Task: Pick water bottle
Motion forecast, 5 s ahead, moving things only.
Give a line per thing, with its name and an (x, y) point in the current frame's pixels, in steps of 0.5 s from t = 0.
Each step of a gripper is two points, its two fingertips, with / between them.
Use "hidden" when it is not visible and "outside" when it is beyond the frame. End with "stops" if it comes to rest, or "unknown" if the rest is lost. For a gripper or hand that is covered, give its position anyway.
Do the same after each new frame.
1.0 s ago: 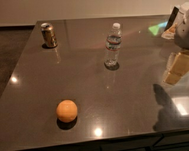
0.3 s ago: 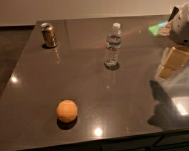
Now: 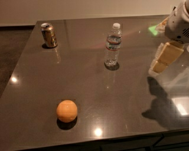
clear plastic water bottle: (113, 46) (113, 46) (113, 46) (113, 46) (113, 46) (113, 46) (113, 45) (114, 45) (115, 43) (116, 41) (119, 38)
robot gripper: (152, 74)/(152, 65) (141, 67)/(142, 59) (130, 61)/(131, 53) (121, 59)/(123, 51) (113, 57)/(115, 49) (107, 54)/(110, 47) (108, 51)/(110, 45) (108, 48)/(110, 43) (110, 45)/(112, 40) (112, 43)/(113, 38) (114, 40)/(116, 35)

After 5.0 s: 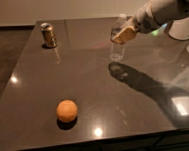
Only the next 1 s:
clear plastic water bottle: (119, 38) (121, 33) (120, 27)
robot gripper: (114, 40)/(116, 35) (117, 35)/(118, 29) (116, 29)/(118, 23)

